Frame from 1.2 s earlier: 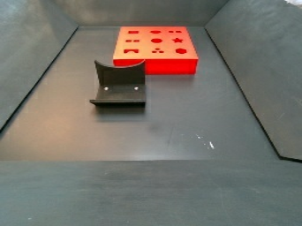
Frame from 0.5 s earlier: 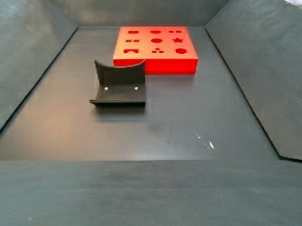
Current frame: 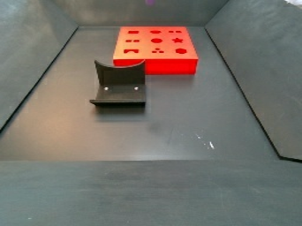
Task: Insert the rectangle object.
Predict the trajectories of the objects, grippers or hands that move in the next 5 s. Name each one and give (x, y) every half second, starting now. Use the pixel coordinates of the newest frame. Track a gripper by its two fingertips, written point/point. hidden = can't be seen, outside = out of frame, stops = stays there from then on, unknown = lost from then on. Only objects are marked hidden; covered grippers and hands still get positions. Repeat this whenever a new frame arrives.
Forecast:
purple rectangular peg: (150, 1) (144, 2) (142, 2) (138, 2) (134, 2) (129, 5) (130, 9) (127, 11) (127, 13) (130, 15) (132, 17)
robot gripper: outside outside outside outside outside outside outside outside (126, 8)/(127, 6) (129, 10)/(130, 8) (131, 12)/(132, 10)

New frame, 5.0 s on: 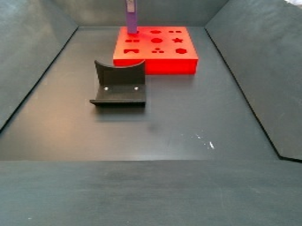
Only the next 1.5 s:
purple rectangular peg: (132, 17) (136, 18) (134, 23) (131, 30)
robot gripper: (131, 12)/(132, 10) (135, 16)/(136, 14) (134, 21)/(134, 19) (131, 29)/(131, 26)

